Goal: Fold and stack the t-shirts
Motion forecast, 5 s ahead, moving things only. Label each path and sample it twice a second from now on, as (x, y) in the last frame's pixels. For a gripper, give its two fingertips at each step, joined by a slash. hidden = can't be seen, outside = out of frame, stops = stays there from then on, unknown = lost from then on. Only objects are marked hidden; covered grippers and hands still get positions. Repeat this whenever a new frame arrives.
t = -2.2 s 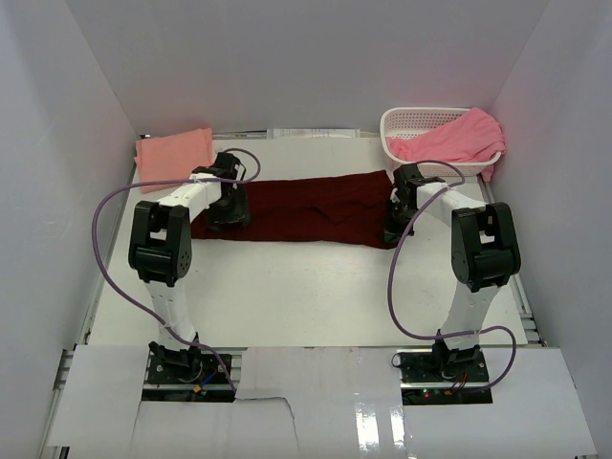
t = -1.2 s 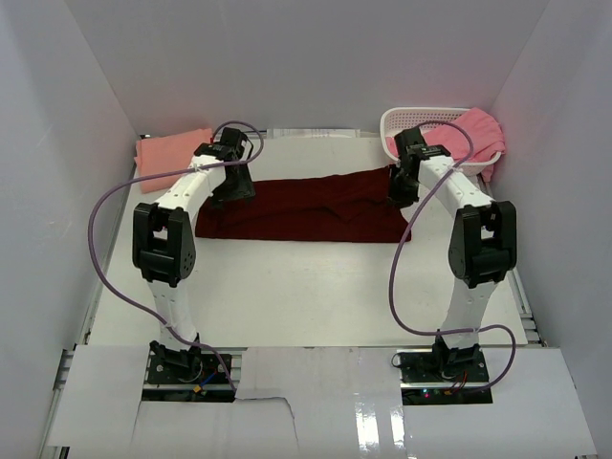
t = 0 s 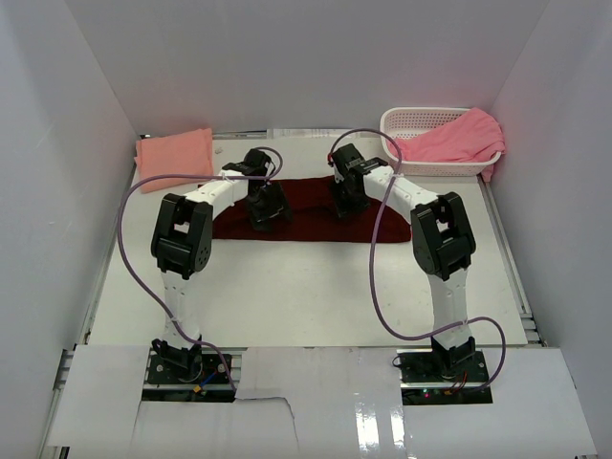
dark red t-shirt: (304, 208) (304, 208) (304, 208) (304, 208) (304, 208) (303, 209) (302, 209) (302, 208) (298, 213) (289, 233) (286, 244)
robot's left gripper: (272, 231)/(292, 221) (271, 231)/(290, 220) (272, 231)/(291, 220) (271, 231)/(290, 221) (270, 231)/(289, 222) (236, 200)/(255, 190) (230, 198)/(250, 191) (224, 205)/(245, 200) (220, 218)/(241, 214) (224, 261)/(246, 257) (237, 302)/(260, 295)
robot's right gripper: (342, 217)/(353, 214) (341, 221)/(346, 219) (339, 200)/(340, 200) (320, 188)/(344, 178) (331, 186)/(358, 178) (353, 227)/(365, 225) (363, 238)/(363, 238) (372, 241)/(372, 241) (374, 228)/(374, 228) (369, 213)/(369, 213) (347, 189)/(347, 189)

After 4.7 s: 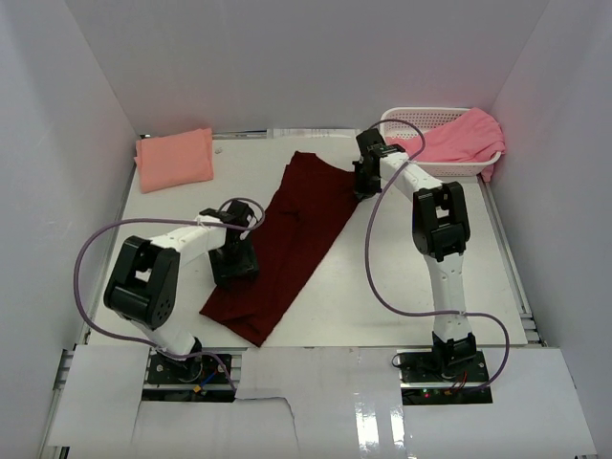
dark red t-shirt: (285, 246) (286, 243) (288, 241) (288, 241) (288, 241) (288, 241) (288, 241) (288, 241) (288, 239) (292, 233) (292, 231)
robot's left gripper: (228, 288)/(251, 282) (247, 303)/(270, 295) (272, 300)/(295, 292) (253, 332)/(277, 321) (257, 265)/(281, 253) (252, 191)/(271, 181) (270, 187)/(286, 175) (278, 202)/(292, 189) (265, 205)/(282, 195) (263, 191)/(280, 182) (248, 172)/(269, 163)
robot's right gripper: (360, 200)/(360, 200) (340, 184)/(341, 184) (334, 175)/(335, 175) (337, 167)/(338, 167) (345, 180)/(349, 182) (327, 231)/(327, 231) (309, 239)/(309, 239) (307, 238)/(307, 238) (309, 236)/(309, 236) (315, 225)/(315, 225) (308, 202)/(318, 202)

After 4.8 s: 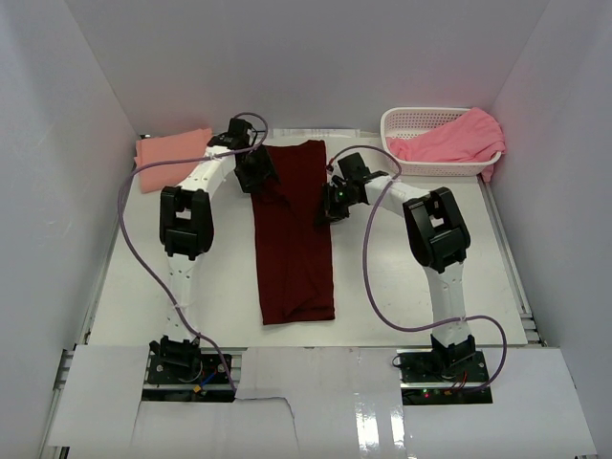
robot's left gripper: (262, 191)/(280, 182) (227, 199)/(250, 189) (250, 285)/(275, 282) (257, 282)/(281, 281) (266, 297)/(288, 294) (266, 299)/(287, 294) (268, 300)/(289, 294) (271, 299)/(291, 294) (263, 298)/(285, 291) (257, 288)/(278, 282) (257, 293)/(279, 286)
robot's right gripper: (315, 222)/(316, 222) (319, 222)/(337, 218) (335, 297)/(352, 282) (325, 300)/(336, 286) (317, 303)/(325, 290) (321, 303)/(321, 302) (325, 299)/(325, 299) (343, 311)/(343, 311) (339, 311)/(364, 311) (331, 294)/(355, 288) (338, 293)/(347, 290)

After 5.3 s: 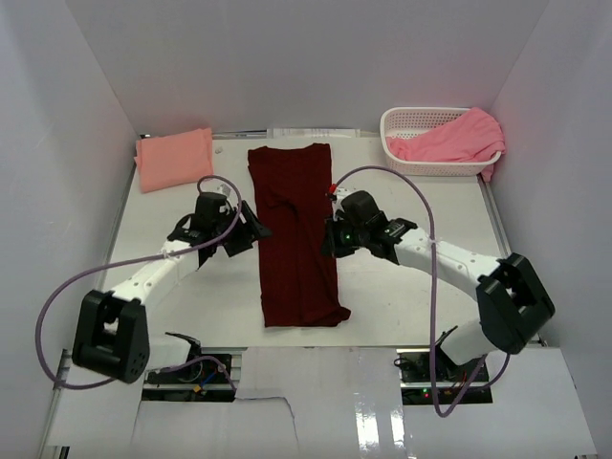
dark red t-shirt: (296, 235) (296, 235) (297, 233) (298, 227) (296, 211) stops
robot's left gripper: (253, 246)/(272, 234) (270, 184)/(286, 174) (270, 195)/(284, 185) (272, 181)/(285, 171) (274, 166)/(285, 155) (254, 133)/(266, 120) (257, 275)/(274, 266) (254, 297)/(271, 287) (254, 284)/(272, 273) (247, 279)/(266, 270) (246, 279)/(266, 270)
robot's right gripper: (321, 251)/(322, 251) (317, 194)/(317, 194) (317, 198)/(317, 198) (320, 188)/(320, 188) (327, 170)/(327, 170) (340, 137)/(344, 137) (332, 304)/(353, 297) (330, 303)/(354, 295) (321, 293)/(341, 271) (324, 308)/(342, 281) (328, 291)/(347, 266)

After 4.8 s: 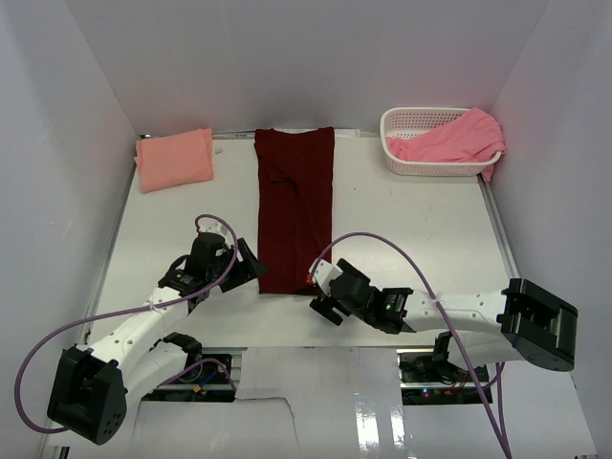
robot's left gripper: (246, 279)/(266, 270) (246, 281)/(267, 272) (247, 281)/(267, 272) (246, 282)/(267, 273) (247, 282)/(267, 273) (247, 284)/(267, 275) (247, 288)/(267, 278) (248, 289)/(267, 278) (245, 286)/(262, 273) (248, 288)/(265, 276) (253, 291)/(265, 282)
robot's right gripper: (327, 303)/(344, 277) (324, 289)/(340, 268) (320, 296)/(331, 278) (328, 293)/(339, 277) (330, 290)/(330, 290) (327, 302)/(327, 302) (325, 294)/(346, 293) (330, 287)/(346, 295) (317, 290)/(327, 296) (320, 300)/(320, 300) (319, 290)/(319, 290)

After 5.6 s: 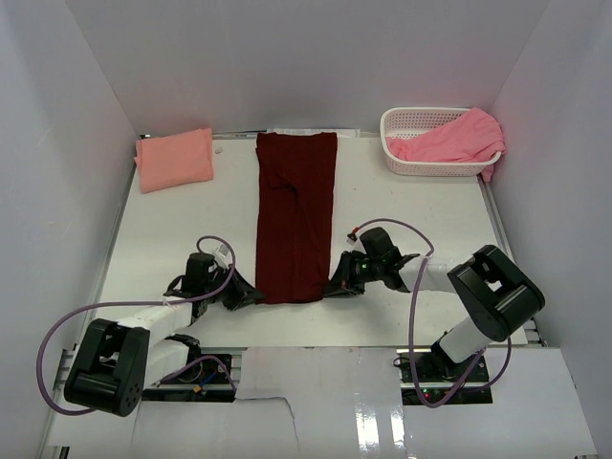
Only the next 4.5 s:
dark red t-shirt: (295, 218) (297, 226) (298, 228) (298, 222) (297, 212) (296, 203) (296, 198) (296, 194) stops
robot's left gripper: (263, 297)/(263, 297) (272, 307)/(272, 307) (272, 310)/(272, 310) (275, 293)/(275, 293) (271, 267)/(271, 267) (271, 233)/(271, 233) (269, 214)/(269, 214) (270, 199)/(270, 199) (271, 187)/(271, 187) (271, 186)/(271, 186)
robot's right gripper: (323, 292)/(323, 292) (330, 312)/(330, 312) (329, 309)/(329, 309) (327, 294)/(327, 294) (325, 268)/(325, 268) (321, 235)/(321, 235) (322, 217)/(322, 217) (322, 203)/(322, 203) (323, 193)/(323, 193) (324, 187)/(324, 187)

